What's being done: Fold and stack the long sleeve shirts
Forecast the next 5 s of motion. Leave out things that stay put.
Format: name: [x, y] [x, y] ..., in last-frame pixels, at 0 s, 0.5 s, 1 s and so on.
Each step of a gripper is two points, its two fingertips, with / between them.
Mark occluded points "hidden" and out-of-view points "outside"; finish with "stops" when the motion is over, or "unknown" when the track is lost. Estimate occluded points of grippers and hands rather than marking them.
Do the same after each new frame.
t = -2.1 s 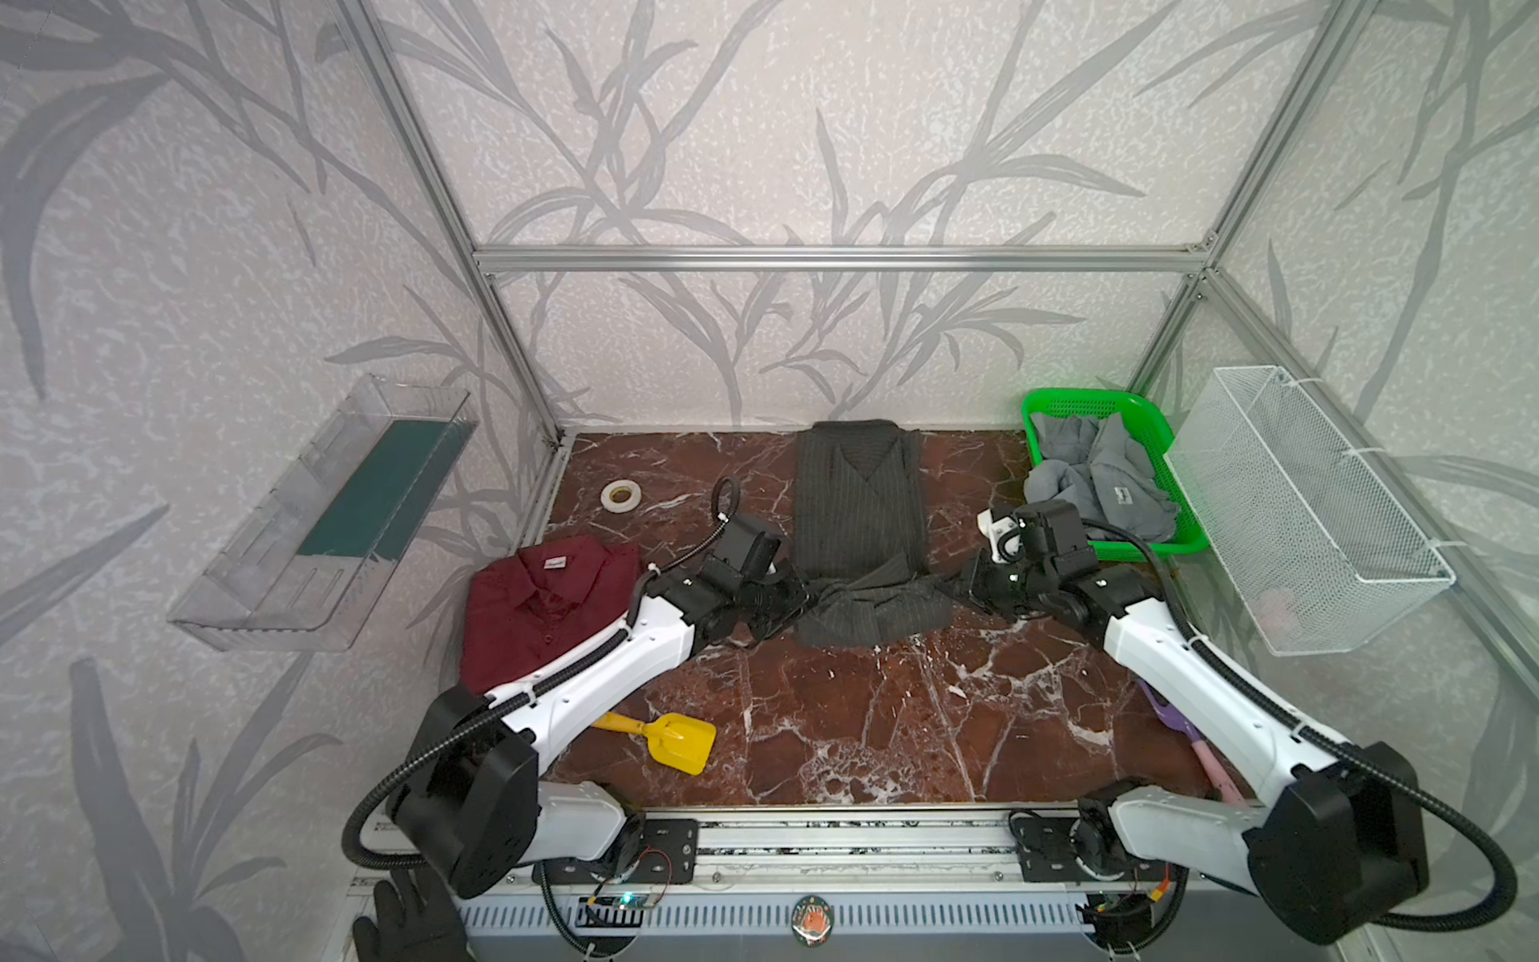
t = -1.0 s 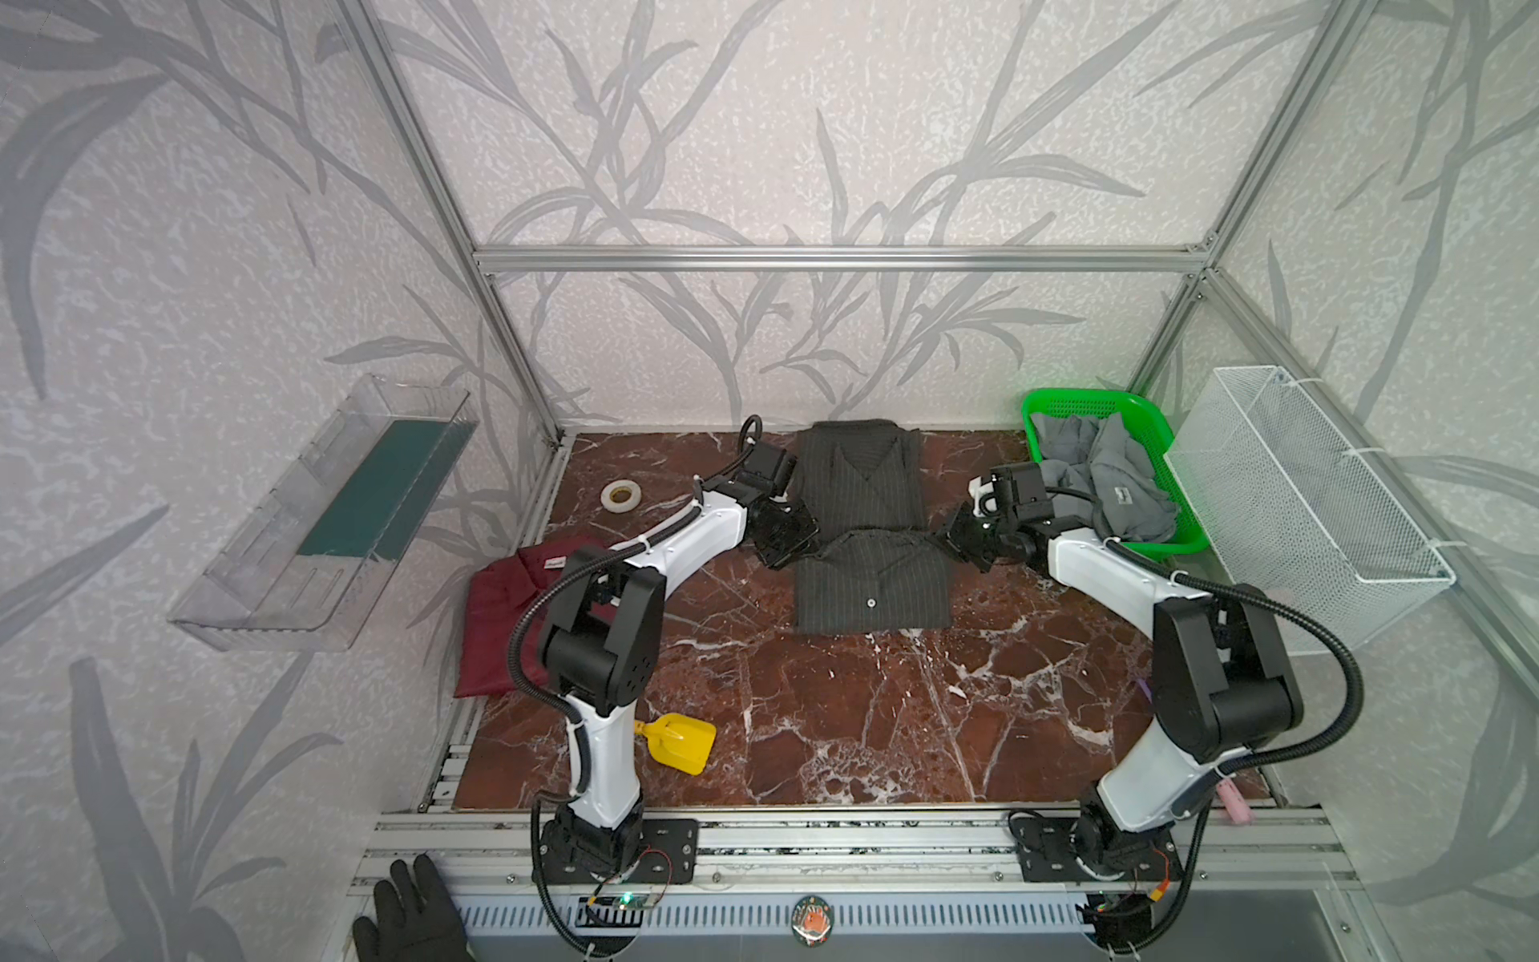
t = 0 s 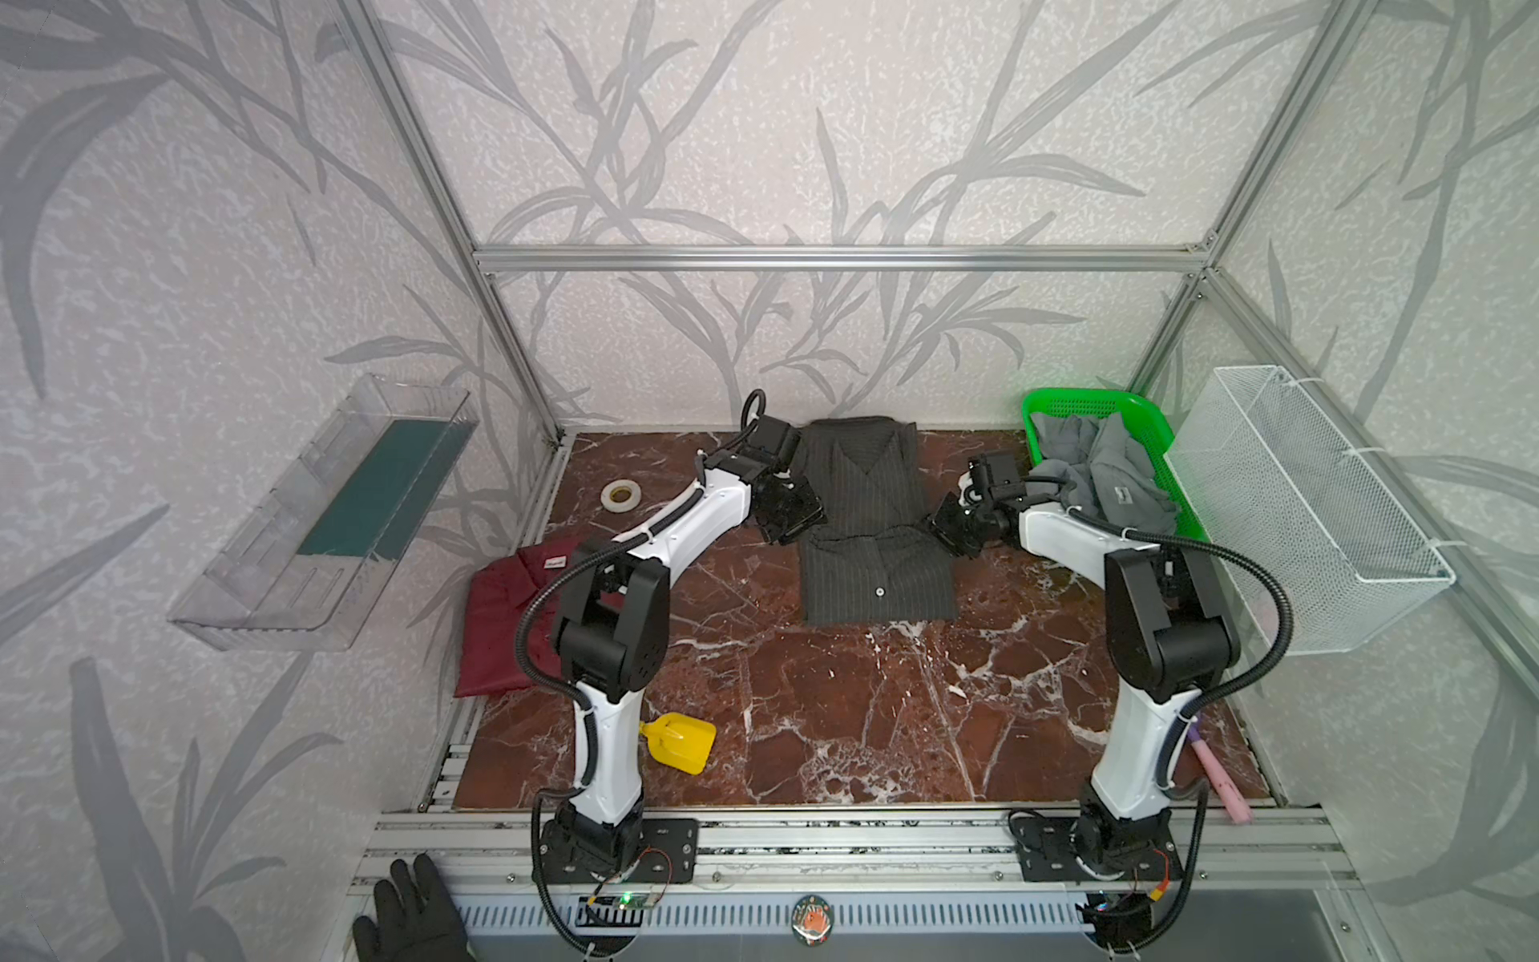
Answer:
dark grey pinstriped shirt: [868, 524] [868, 526] [868, 526] [861, 541] [841, 612] [839, 628] [839, 628] [839, 628] [841, 628] [850, 622] [862, 635]
left gripper: [822, 519]/[815, 529] [842, 554]/[833, 565] [855, 581]/[843, 593] [835, 580]/[823, 592] [799, 589]/[788, 601] [751, 597]/[742, 609] [736, 632]/[729, 644] [741, 649]/[732, 661] [772, 670]/[763, 682] [799, 673]/[789, 685] [788, 632]/[776, 644]
right gripper: [923, 519]/[928, 529] [906, 538]/[912, 549] [892, 557]/[899, 569] [880, 591]/[888, 603] [828, 653]/[838, 665] [802, 603]/[817, 617] [769, 616]/[786, 631] [789, 596]/[805, 612] [852, 579]/[866, 592] [892, 594]/[905, 606] [904, 638]/[916, 650]

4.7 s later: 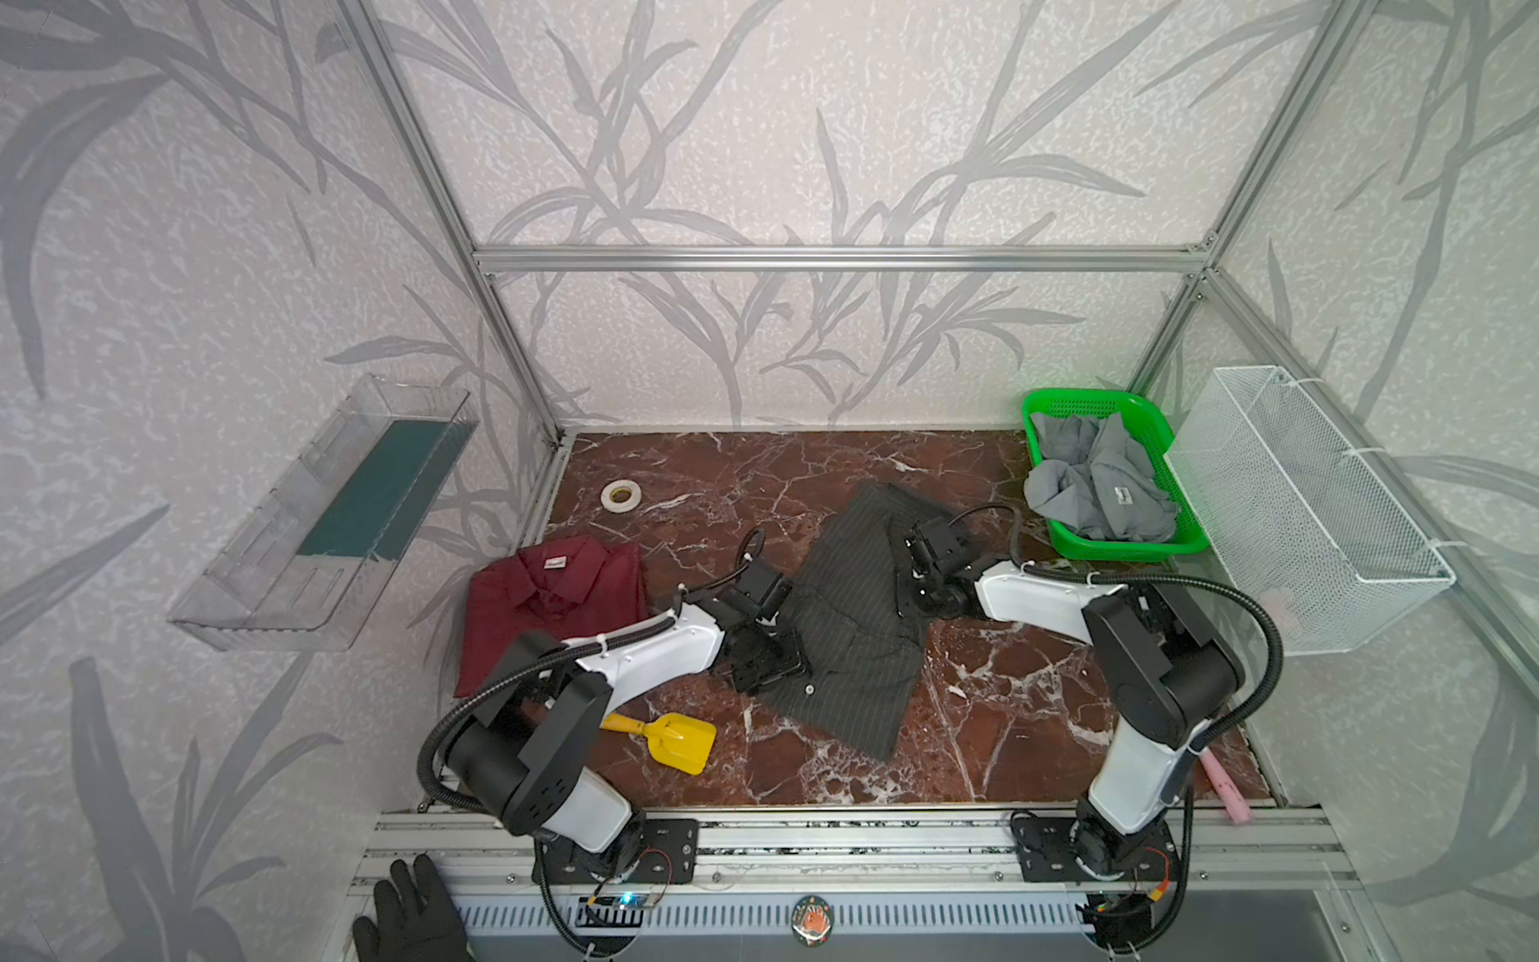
dark grey pinstriped shirt: [856, 618] [865, 647] [870, 664] [870, 664] [872, 657] [875, 646] [875, 645] [876, 645] [877, 645] [878, 645] [858, 634]
left gripper: [806, 669]/[796, 681] [776, 607]/[763, 619] [755, 604]/[742, 617] [751, 668]/[742, 681] [755, 688]/[745, 700] [758, 672]/[751, 686] [765, 646]/[759, 663] [773, 642]/[766, 660] [775, 648]/[768, 663] [777, 654]/[769, 666] [756, 631]/[749, 643]
right gripper: [902, 604]/[914, 616] [905, 661]/[917, 673] [877, 676]/[891, 689] [830, 651]/[846, 664] [837, 647]/[851, 659] [853, 633]/[868, 646] [849, 630]/[864, 643] [839, 625]/[854, 639] [839, 630]/[854, 643] [839, 635]/[854, 647] [853, 608]/[866, 622]

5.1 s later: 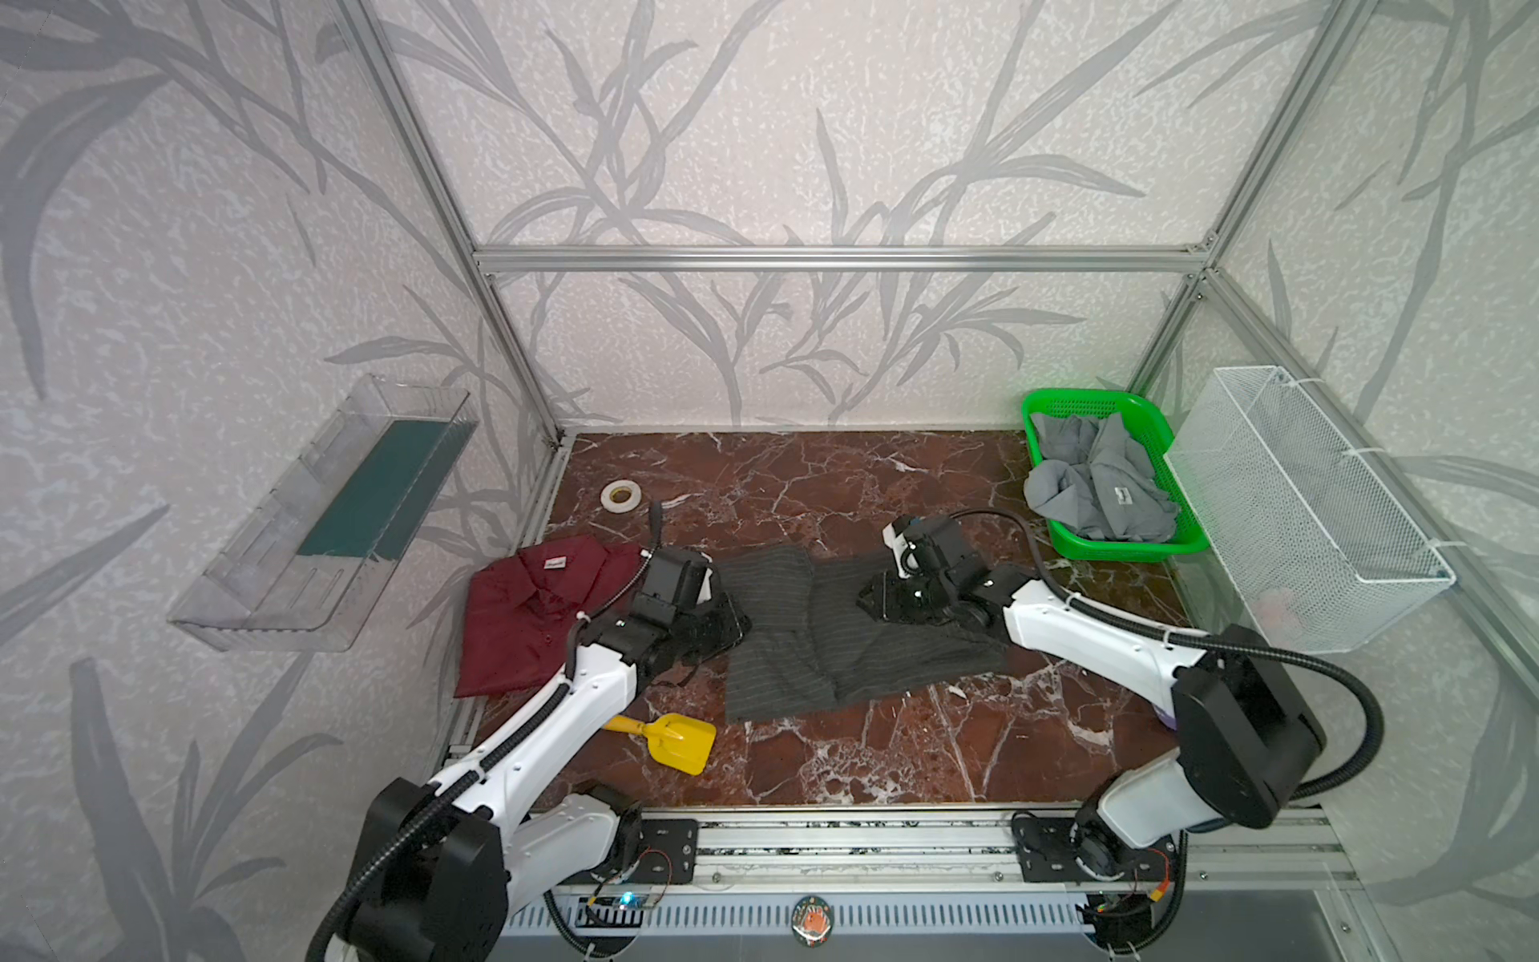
dark grey pinstriped shirt: [851, 630] [813, 630] [786, 637] [795, 634] [807, 629] [822, 625] [830, 624] [829, 627] [806, 621] stops
left gripper: [750, 623]/[743, 635] [719, 601]/[707, 608] [707, 582]/[695, 587] [761, 579]/[749, 582] [818, 568]/[806, 572] [882, 572]/[870, 577] [915, 595]/[903, 600] [925, 602]/[913, 607] [883, 574]/[871, 579] [907, 604]/[895, 608] [880, 587]/[861, 592]
right gripper: [858, 599]/[870, 613] [940, 599]/[947, 611] [938, 625]/[945, 637] [924, 621]/[932, 633] [918, 622]/[925, 634] [916, 620]/[923, 632] [916, 619]/[923, 631] [923, 624]/[930, 637] [903, 634]/[910, 648] stops

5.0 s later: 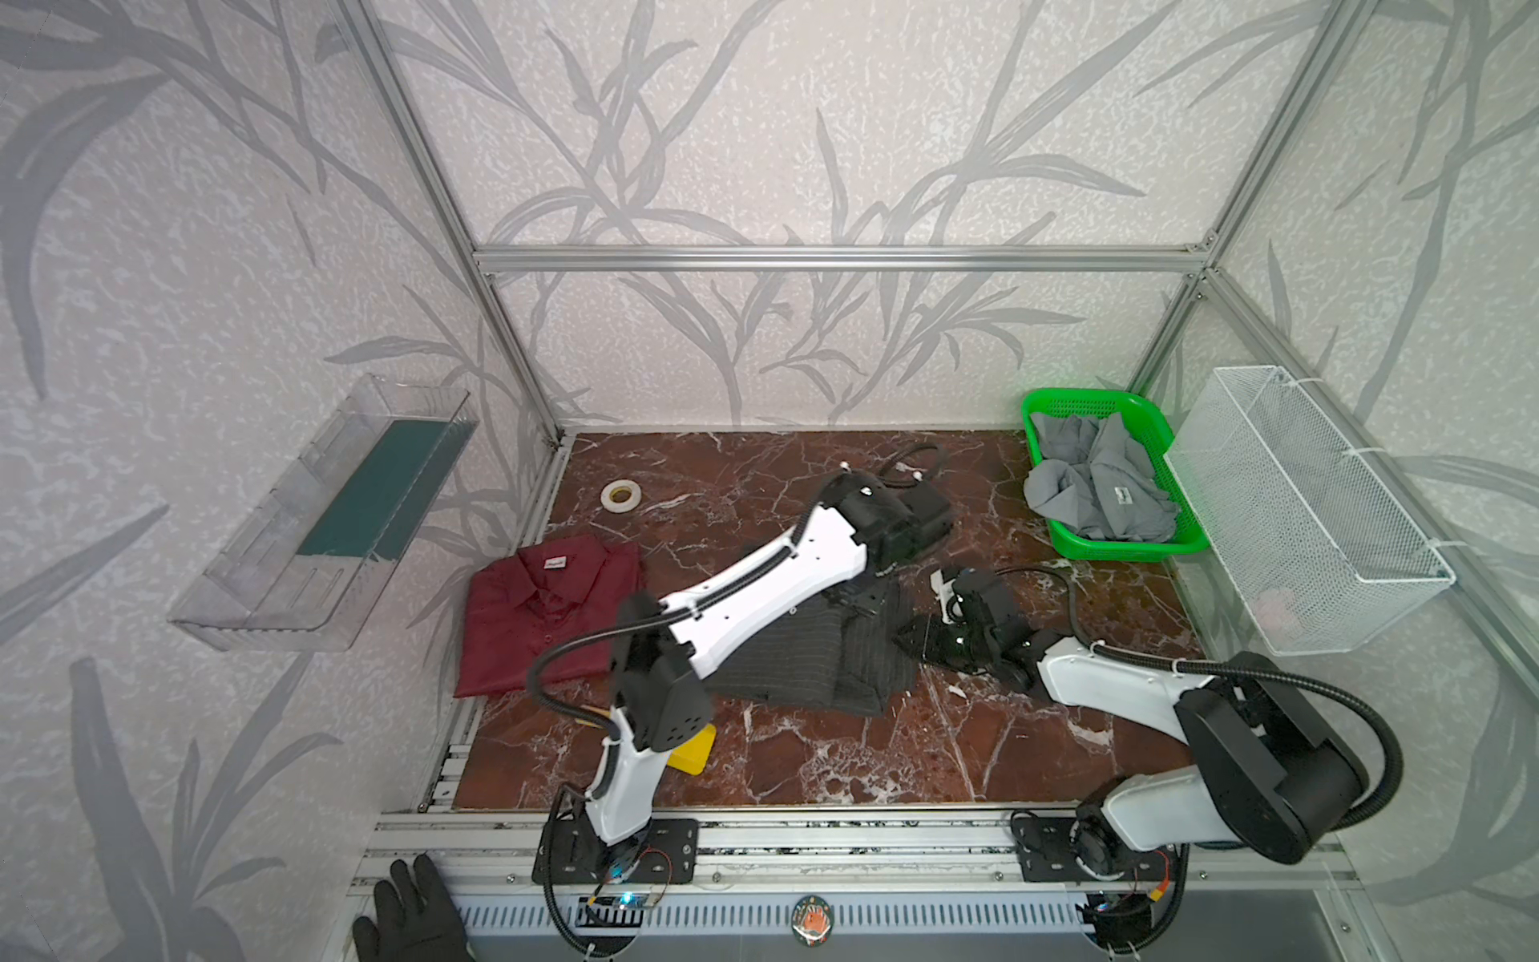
dark grey pinstriped shirt: [813, 630] [808, 630] [808, 630] [808, 630] [818, 632] [843, 638] [861, 640] [871, 642] [871, 646] [865, 649] [856, 649]
left gripper: [880, 587]/[861, 592] [733, 616]/[714, 626] [729, 633]/[712, 640] [747, 631]/[732, 640] [756, 636]/[742, 646] [757, 641]/[743, 651] [817, 639]/[794, 644] [876, 640]/[846, 639] [907, 648]/[876, 646] [911, 655]/[882, 653] [888, 659]/[860, 655]
right gripper: [892, 633]/[899, 647] [841, 613]/[848, 630] [825, 623]/[834, 640] [815, 619]/[824, 636] [824, 618]/[834, 635] [862, 630]/[871, 646] [914, 617]/[923, 634] [952, 620]/[959, 634] [953, 642]/[959, 655] [937, 644]/[942, 659] [920, 634]/[924, 651]

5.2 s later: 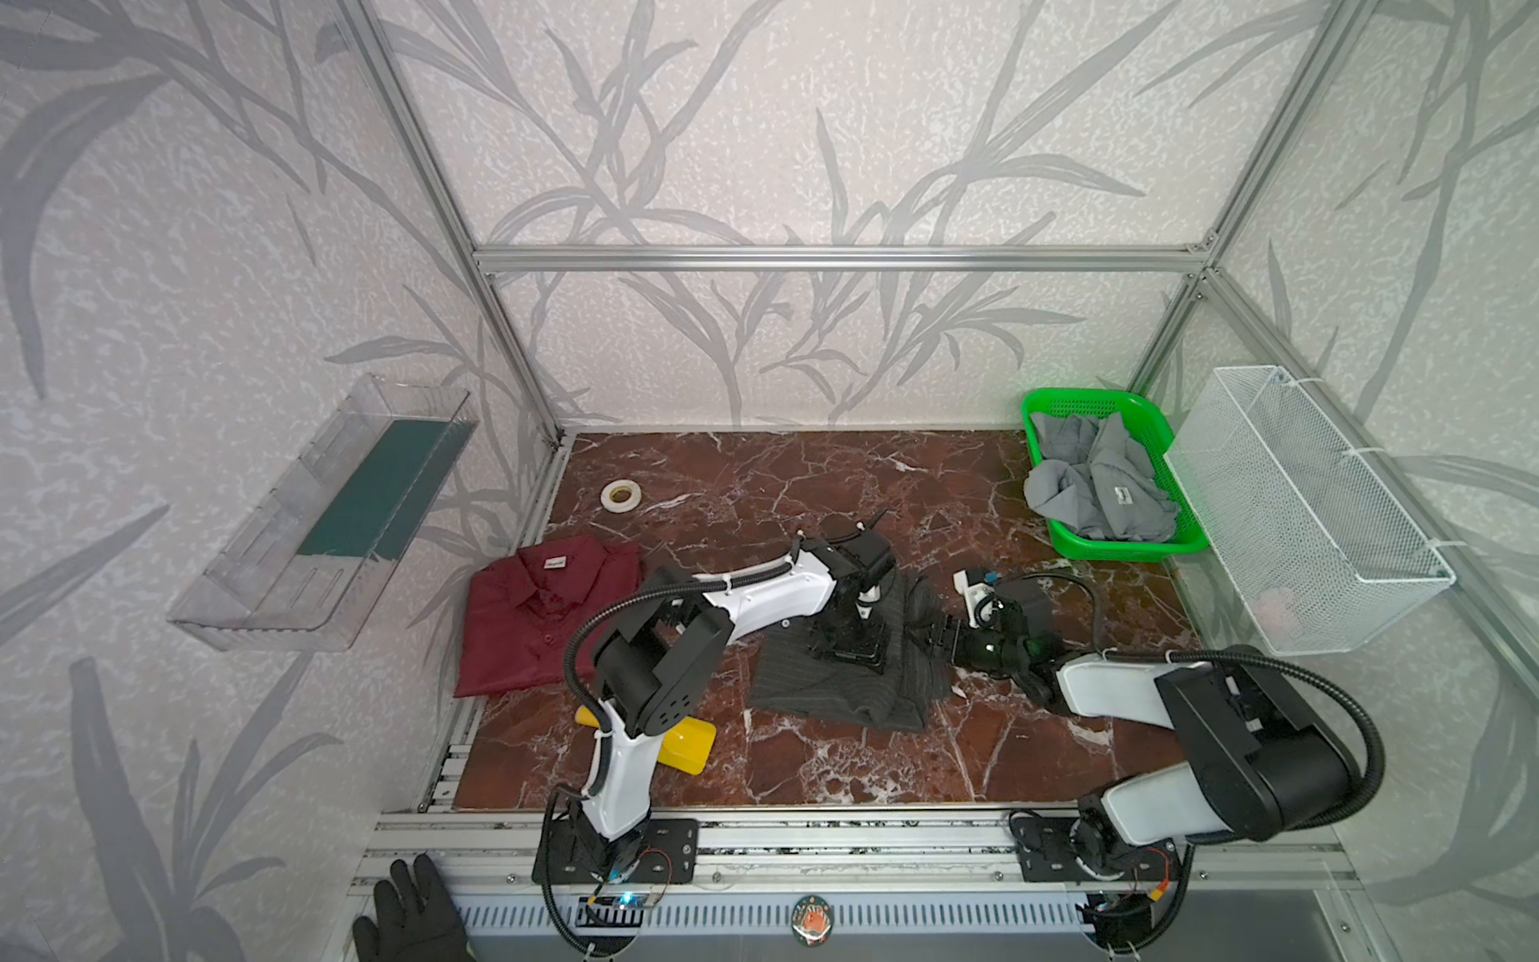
dark grey pinstriped shirt: [851, 649] [841, 654] [834, 660] [835, 659] [838, 652] [841, 645] [905, 629] [960, 627] [971, 645] [982, 664] [931, 665]
left gripper: [878, 661]/[849, 657] [870, 667]/[841, 660] [860, 669]/[831, 664] [858, 667]/[829, 663] [863, 652]/[835, 651] [869, 637]/[842, 639] [853, 594]/[837, 607] [839, 565]/[831, 585] [839, 568]/[828, 587] [839, 572]/[825, 589] [800, 597]/[788, 620]
right gripper: [911, 630]/[916, 647] [898, 646]/[906, 663] [888, 654]/[896, 671] [885, 659]/[892, 675] [886, 648]/[893, 664] [887, 638]/[894, 653] [932, 612]/[937, 627] [958, 598]/[964, 611] [938, 606]/[947, 617] [919, 615]/[930, 622] [850, 643]/[863, 652]

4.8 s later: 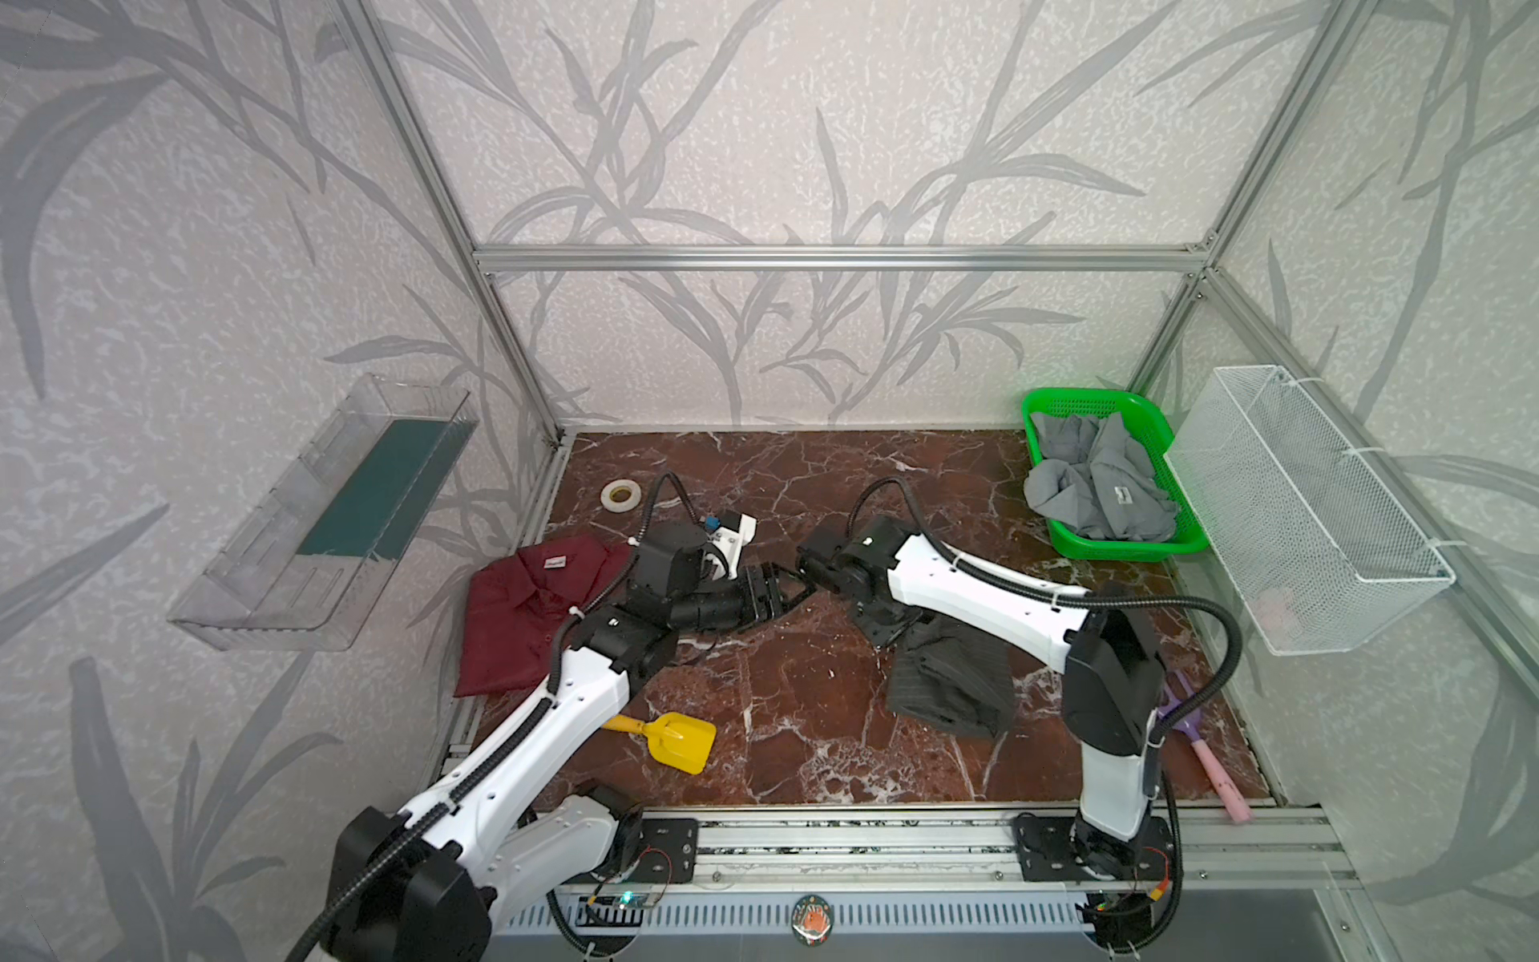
dark grey pinstriped shirt: [947, 664] [913, 667] [890, 667] [886, 665] [885, 667] [906, 665] [916, 675] [914, 681] [904, 686] [886, 686] [882, 685]
left gripper: [813, 580]/[801, 601] [786, 617]/[774, 642] [776, 640]/[766, 666] [793, 640]/[789, 666] [814, 645]/[810, 669] [830, 645]/[827, 669] [860, 678]/[854, 701] [864, 693]/[858, 713] [842, 658]/[837, 675] [823, 615]/[819, 632] [826, 654]/[821, 671]
right gripper: [868, 630]/[880, 640] [829, 659]/[843, 667] [828, 657]/[843, 666] [885, 612]/[900, 623] [896, 611]/[911, 621] [932, 631]/[943, 644] [960, 620]/[970, 636] [961, 629]/[972, 644] [963, 671]/[975, 686] [955, 688]/[967, 703] [936, 698]/[949, 713]

